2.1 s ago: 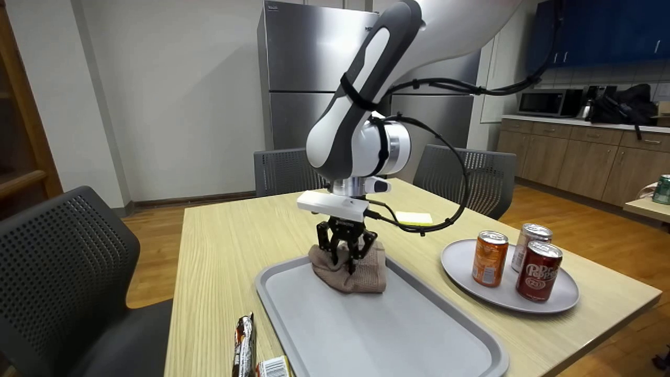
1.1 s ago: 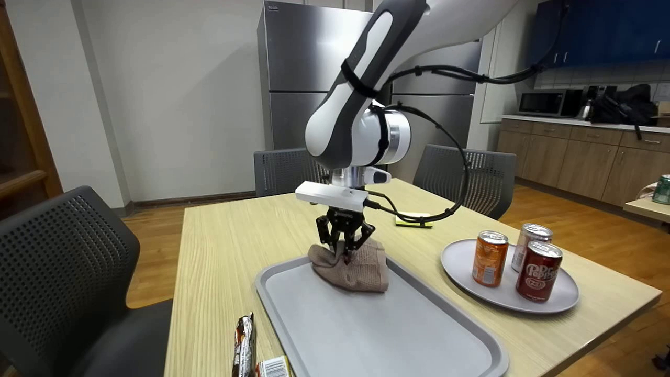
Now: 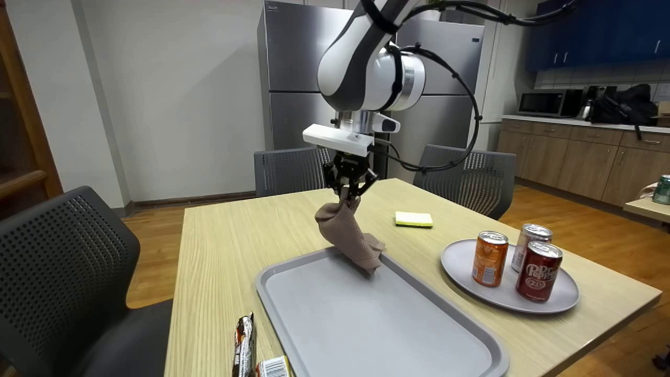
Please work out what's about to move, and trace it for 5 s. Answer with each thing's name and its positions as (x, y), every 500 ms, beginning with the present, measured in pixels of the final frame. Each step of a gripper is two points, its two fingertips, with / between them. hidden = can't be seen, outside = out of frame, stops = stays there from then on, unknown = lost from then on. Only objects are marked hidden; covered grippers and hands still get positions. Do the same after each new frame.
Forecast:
brown cloth: (349, 234) (358, 228) (369, 224) (382, 218) (397, 213) (402, 211) (404, 217) (400, 226) (399, 232) (400, 236) (402, 239)
gripper: (349, 209)/(344, 207) (364, 200)/(359, 199) (383, 192)/(378, 190) (398, 188)/(393, 187) (410, 179)/(405, 178) (413, 176)/(408, 175) (417, 183)/(412, 182) (416, 202)/(411, 202) (420, 219)/(415, 218) (425, 232)/(421, 231) (425, 234)/(405, 229)

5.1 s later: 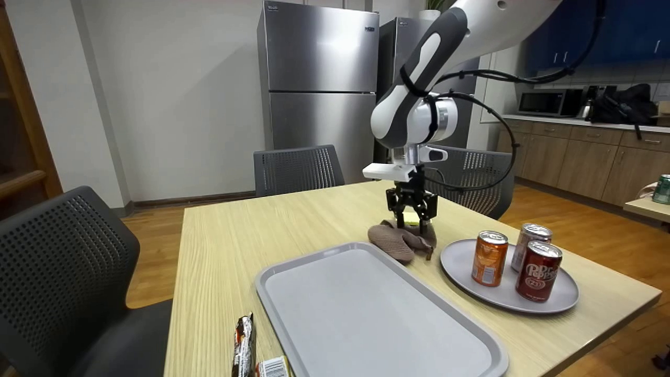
gripper: (424, 233)/(402, 228) (422, 224)/(392, 218) (430, 215)/(394, 213) (442, 209)/(404, 210) (443, 209)/(405, 210) (443, 209)/(405, 210) (450, 208)/(412, 210) (464, 206)/(427, 211) (469, 204)/(435, 212) (481, 204)/(447, 212) (498, 207)/(464, 214)

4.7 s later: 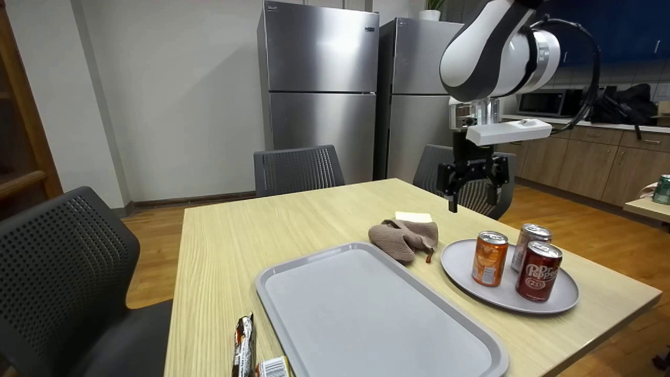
orange soda can: (489, 259) (489, 259) (489, 259) (489, 259) (489, 259) (489, 259) (489, 259) (489, 259) (489, 258) (487, 257) (476, 238)
gripper: (490, 204)/(456, 212) (502, 210)/(469, 218) (504, 212)/(470, 219) (506, 217)/(472, 225) (510, 225)/(477, 234) (511, 232)/(479, 242) (507, 236)/(475, 246) (508, 242)/(476, 252) (503, 246)/(478, 254) (500, 247)/(479, 253) (491, 228)/(470, 235)

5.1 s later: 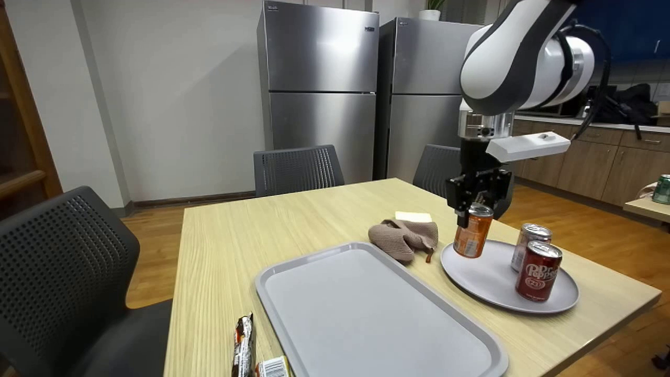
orange soda can: (472, 230) (444, 225) (411, 232) (379, 241) (365, 263) (358, 280) (357, 289) (358, 294) (358, 297) stops
gripper: (485, 220)/(465, 227) (456, 214)/(436, 220) (424, 219)/(404, 227) (391, 226)/(371, 236) (372, 245)/(351, 258) (368, 264)/(350, 280) (368, 270)/(351, 288) (368, 274)/(351, 293) (367, 276)/(351, 295) (368, 273)/(348, 297) (368, 262)/(344, 290)

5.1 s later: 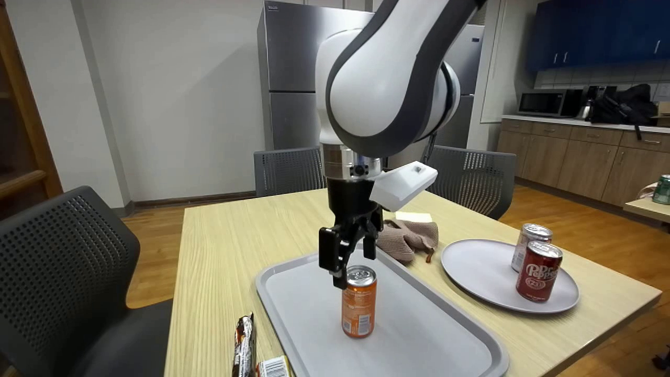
gripper: (367, 258)/(343, 286) (370, 234)/(342, 256) (393, 217)/(362, 233) (431, 210)/(400, 222) (479, 204)/(446, 213) (523, 202)/(485, 208) (560, 212)/(516, 216) (577, 227)/(529, 231) (578, 232)/(530, 236) stops

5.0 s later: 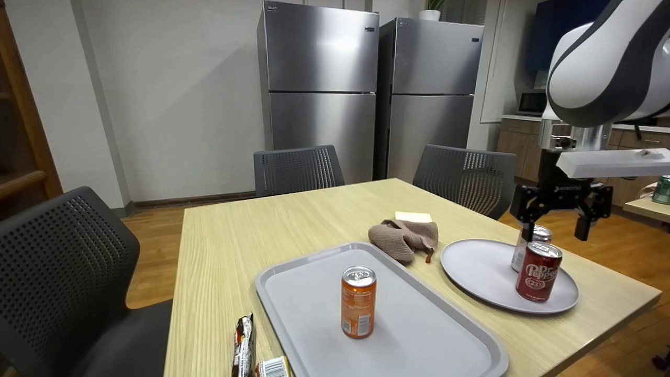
dark red Dr Pepper can: (538, 271) (538, 271) (538, 271) (538, 271) (538, 271) (538, 271) (537, 270) (535, 264) (520, 258) (496, 262) (469, 272)
gripper: (578, 237)/(530, 240) (571, 244)/(524, 246) (564, 248)/(518, 251) (558, 258)/(514, 261) (560, 262)/(516, 265) (561, 263)/(519, 266) (553, 267)/(524, 270) (552, 261)/(524, 265) (535, 250)/(510, 256) (508, 251)/(486, 260) (480, 262)/(459, 272)

